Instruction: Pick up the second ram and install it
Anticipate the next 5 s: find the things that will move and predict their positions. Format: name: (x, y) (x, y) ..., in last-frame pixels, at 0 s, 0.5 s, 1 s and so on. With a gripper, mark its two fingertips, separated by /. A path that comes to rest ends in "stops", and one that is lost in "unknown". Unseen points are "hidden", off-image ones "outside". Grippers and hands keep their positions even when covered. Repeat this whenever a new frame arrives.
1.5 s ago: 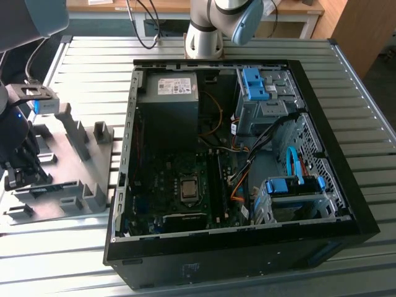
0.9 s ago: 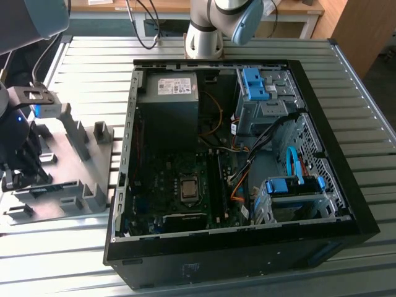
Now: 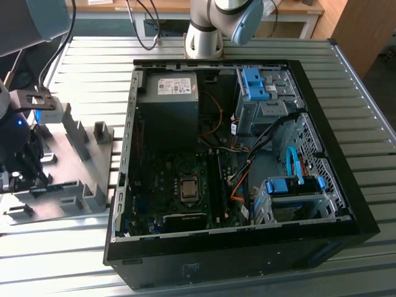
black two-finger gripper: (48, 181)/(41, 186) (48, 181)/(42, 187) (48, 182)/(42, 187) (48, 182)/(42, 187) (48, 182)/(42, 187) (48, 182)/(42, 187) (49, 182)/(42, 188) (49, 181)/(42, 188) (50, 182)/(44, 190) (52, 184)/(47, 193) (54, 186)/(49, 195)

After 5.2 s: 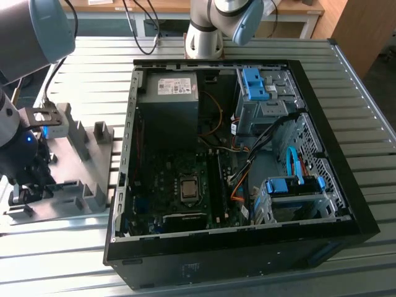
black two-finger gripper: (54, 186)/(50, 196) (54, 187)/(50, 195) (54, 188)/(51, 194) (53, 189)/(51, 193) (53, 189)/(51, 192) (53, 189)/(51, 192) (53, 189)/(51, 192) (53, 189)/(51, 192) (52, 188)/(50, 191) (50, 186)/(48, 190) (49, 185)/(47, 188)

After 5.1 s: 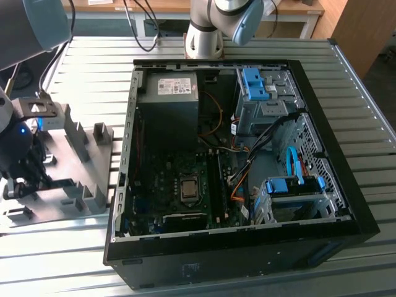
green RAM stick: (43, 186) (42, 184) (40, 183) (39, 181) (38, 179) (37, 178) (37, 177) (36, 175) (34, 174) (33, 172) (32, 170)
black two-finger gripper: (49, 184)/(46, 187) (48, 183)/(45, 186) (47, 181)/(44, 184) (46, 180)/(43, 183) (45, 178)/(42, 181) (43, 177)/(41, 180) (42, 175)/(40, 179) (41, 174)/(39, 177) (40, 173)/(38, 176) (39, 171)/(36, 174) (37, 169)/(35, 172)

